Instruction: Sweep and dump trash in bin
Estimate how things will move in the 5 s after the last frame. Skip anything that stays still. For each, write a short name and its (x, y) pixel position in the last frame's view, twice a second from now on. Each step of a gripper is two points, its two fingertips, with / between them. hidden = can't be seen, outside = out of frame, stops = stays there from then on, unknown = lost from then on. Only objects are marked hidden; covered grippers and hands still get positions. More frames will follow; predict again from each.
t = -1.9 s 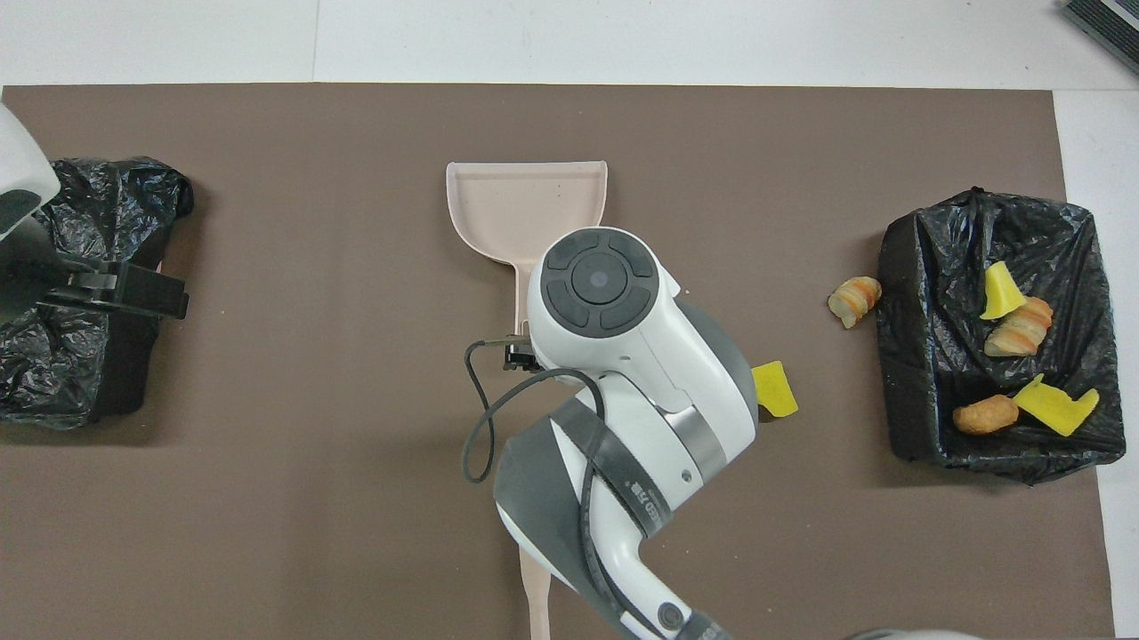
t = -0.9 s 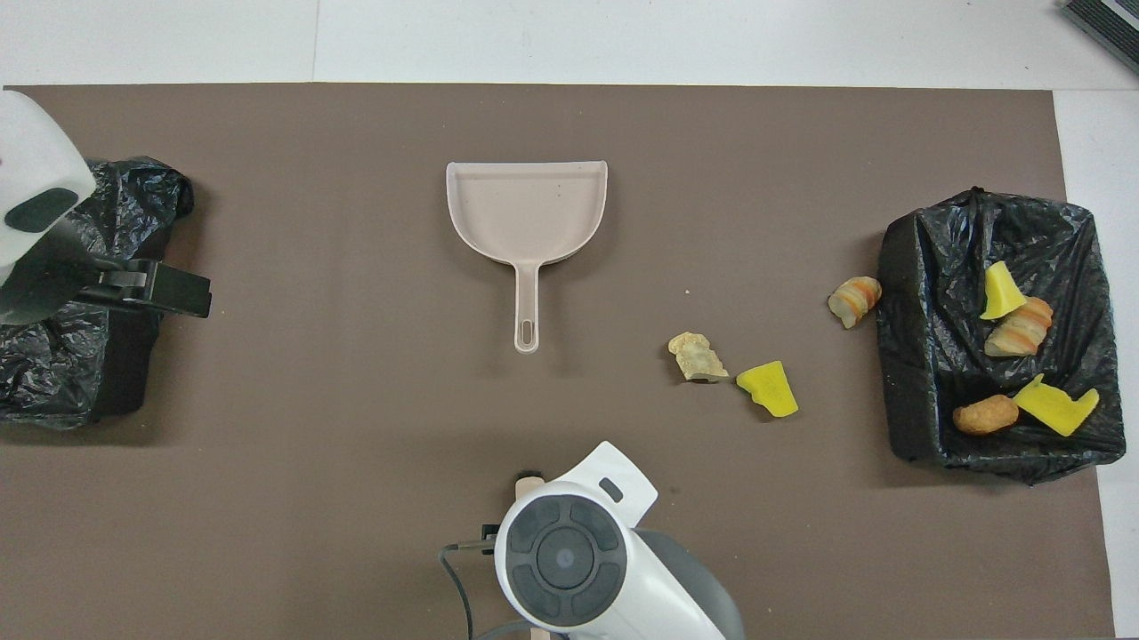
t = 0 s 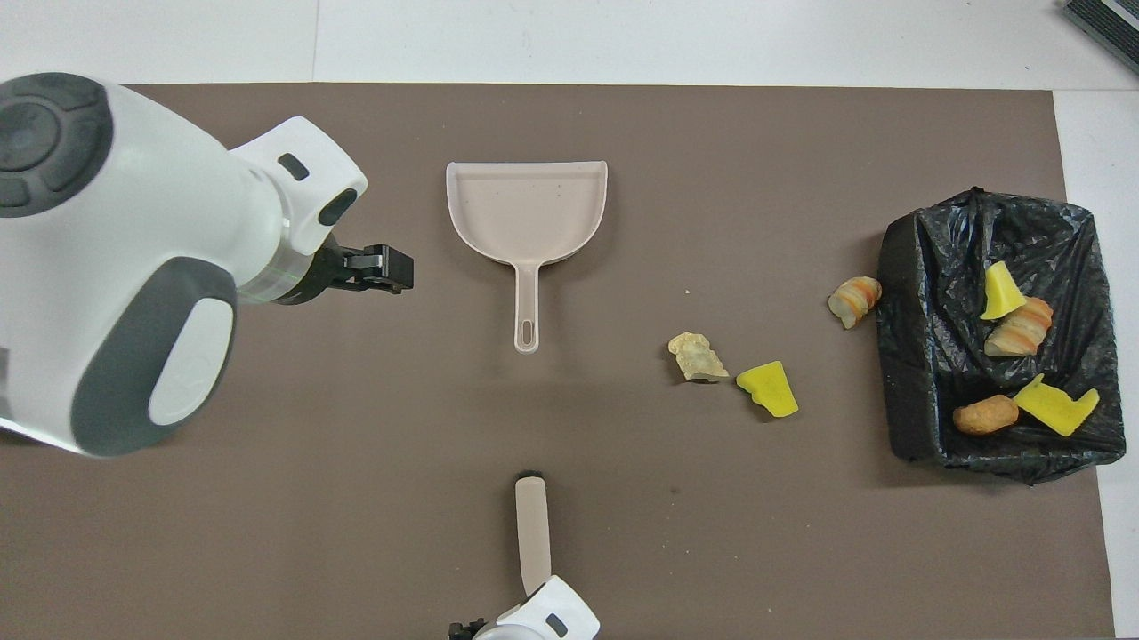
beige dustpan: (527, 228) (527, 228) (527, 228) (527, 228) (527, 228) (530, 224) (534, 228) (536, 268) (530, 315) (529, 344) (535, 354)
beige hand brush: (536, 574) (536, 574) (536, 572) (565, 543) (640, 492) (747, 422) (835, 370) (849, 361) (795, 374) (775, 358) (821, 366)
striped croissant piece: (854, 300) (854, 300) (854, 300) (854, 300) (854, 300) (854, 300) (853, 300) (842, 304) (816, 315) hidden hidden
robot's left gripper: (393, 279)/(305, 280) (494, 282)/(417, 284) (529, 292)/(460, 296) (554, 301)/(489, 306) (541, 304)/(505, 306) (535, 302)/(513, 302) (488, 304)/(468, 293) (456, 325)/(441, 307) (436, 352)/(427, 331) (426, 364)/(422, 342) (433, 374)/(430, 351)
robot's right gripper: (557, 626)/(486, 626) outside (546, 636)/(528, 636) (566, 599)/(547, 597) (640, 553)/(620, 548) (754, 465)/(734, 461) (864, 409)/(843, 408) (889, 395)/(868, 396) (825, 403)/(806, 405) (797, 393)/(776, 395) (848, 396)/(827, 397)

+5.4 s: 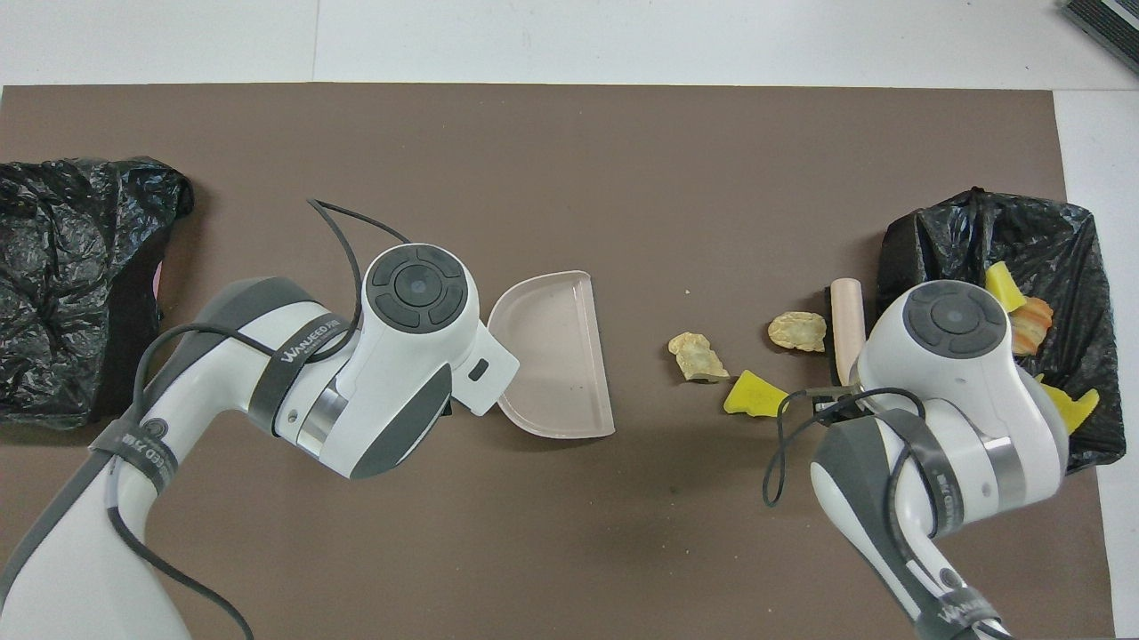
beige dustpan: (539, 357) (544, 362) (546, 364) (546, 364) (543, 364) (539, 357) (534, 357) (513, 358) (480, 339) (418, 304) (296, 277)
beige hand brush: (856, 386) (816, 406) (768, 409) (687, 410) (599, 409) (610, 408) (673, 392) (701, 410) (728, 441) (676, 472) (586, 495)
yellow sponge scrap: (755, 395) (743, 400) (716, 412) (642, 420) (565, 434) (565, 424) (580, 411) (554, 412) (521, 393) (463, 364) (347, 339)
striped croissant piece: (797, 331) (763, 338) (715, 339) (636, 338) (551, 335) (541, 318) (535, 322) (515, 321) (483, 300) (423, 267) (304, 237)
pale torn bread piece: (698, 357) (692, 358) (677, 361) (624, 372) (550, 384) (534, 386) (529, 384) (504, 381) (471, 363) (411, 334) (292, 309)
robot's left gripper: (436, 376)/(433, 353) (443, 381)/(441, 359) (445, 382)/(443, 360) (446, 381)/(443, 359) (445, 379)/(443, 357) (438, 371)/(437, 349) (434, 367)/(434, 344) (409, 356)/(410, 334) (373, 336)/(375, 314) (296, 304)/(298, 281) (155, 282)/(156, 256)
robot's right gripper: (869, 422)/(849, 422) (839, 456)/(820, 458) (797, 453)/(779, 456) (695, 452)/(677, 453) (595, 457)/(577, 457) (621, 451)/(602, 450) (685, 440)/(665, 438) (718, 456)/(696, 455) (763, 503)/(739, 504) (695, 525)/(673, 526) (593, 548)/(572, 549)

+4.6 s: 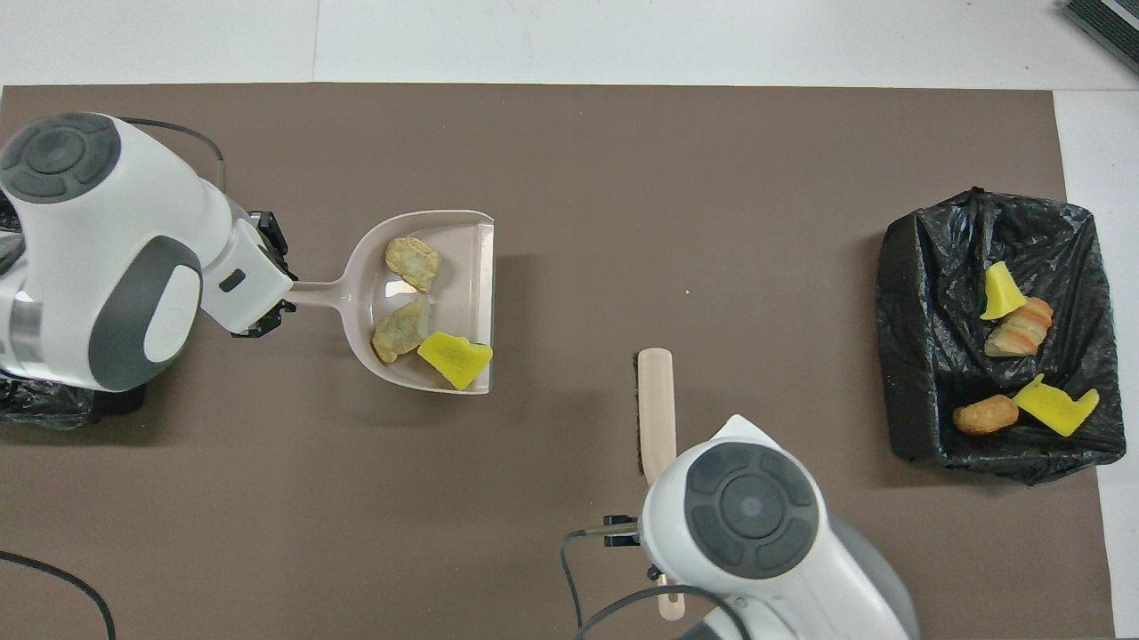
beige dustpan: (408, 299) (279, 274) (143, 262) (44, 261) (5, 261) (2, 267) hidden hidden hidden hidden (39, 207)
beige hand brush: (662, 476) (574, 497) (532, 512) stops
yellow sponge scrap: (454, 359) (331, 336) (206, 322) (100, 322) (33, 323) (15, 329) (14, 335) (11, 331) (18, 340) stops
striped croissant piece: (413, 261) (288, 233) (152, 224) (52, 226) hidden hidden (64, 262) (84, 233) stops
pale torn bread piece: (400, 329) (276, 306) (148, 297) (55, 300) hidden hidden hidden hidden hidden hidden hidden
robot's left gripper: (283, 302)/(285, 278) (131, 281)/(133, 255) outside outside outside outside outside outside outside outside outside
robot's right gripper: (678, 530)/(656, 531) (585, 549)/(565, 550) (545, 557)/(526, 559) (544, 555)/(525, 556) (568, 549)/(499, 553) (622, 500)/(543, 506) (701, 421)/(616, 433) (852, 338)/(765, 356) (997, 302)/(907, 321) (1092, 292)/(993, 305) (1090, 291)/(992, 304)

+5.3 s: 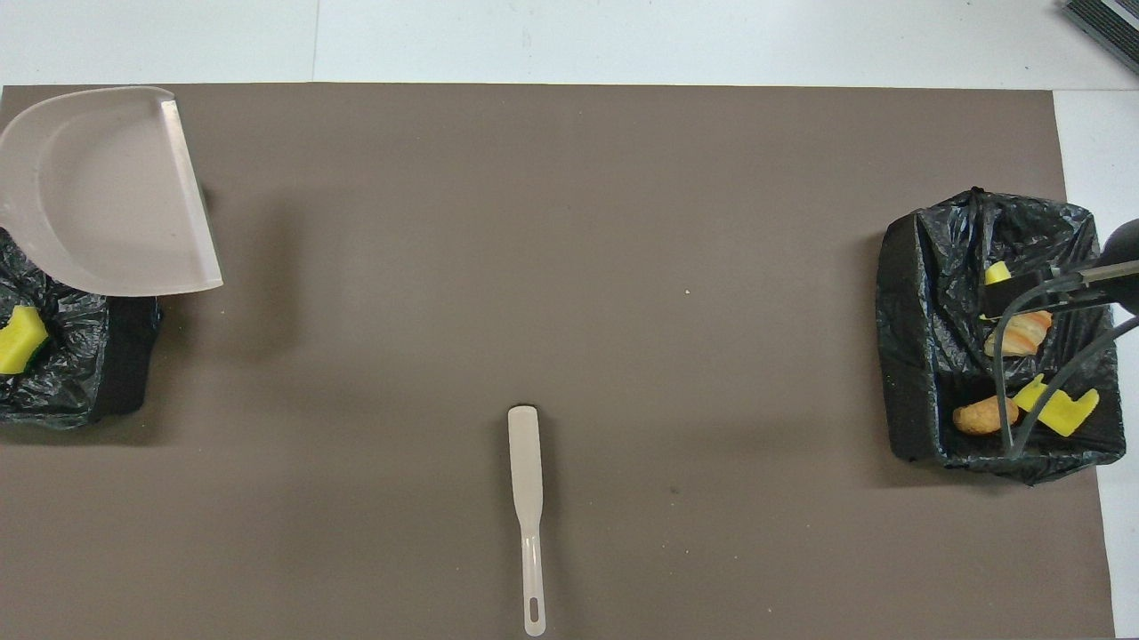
beige dustpan: (85, 199) (231, 208) (358, 210) (433, 207) (477, 215) (507, 222) stops
robot's left gripper: outside (114, 267)/(99, 244) (303, 302)/(282, 289) (413, 303)/(391, 297) (485, 302)/(462, 300) (512, 307)/(491, 307) (507, 299)/(484, 299) (495, 280)/(450, 283) (417, 249)/(344, 258) (281, 264)/(197, 262) (182, 302)/(85, 292)

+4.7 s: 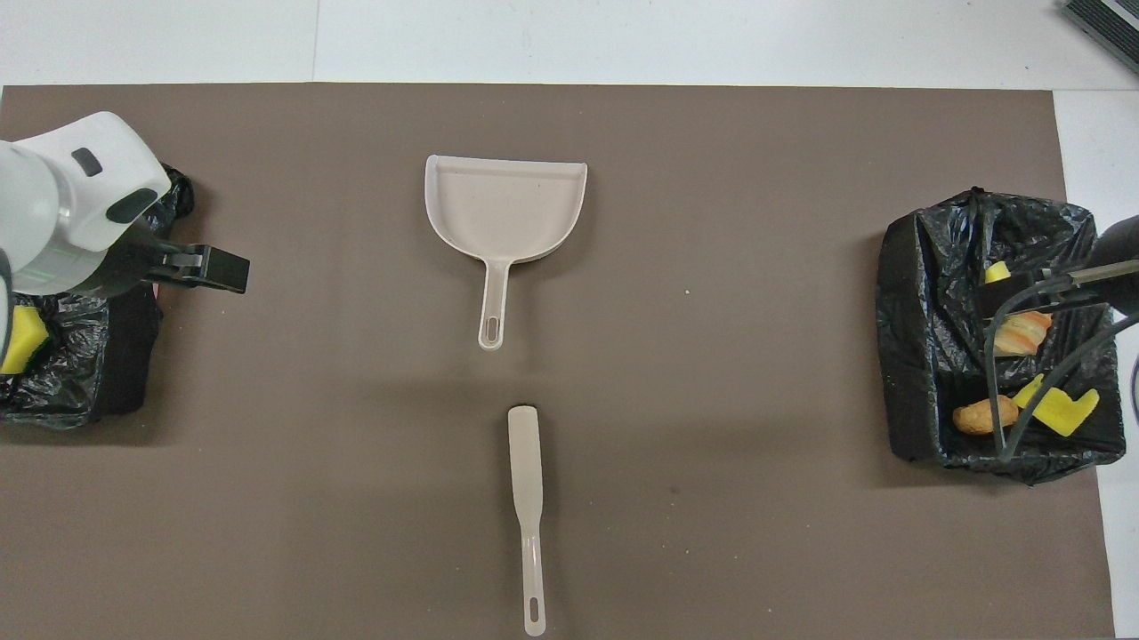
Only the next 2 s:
robot's left gripper: (235, 278)/(145, 271) (144, 326)/(43, 315) (87, 358)/outside (81, 335)/outside (84, 314)/outside

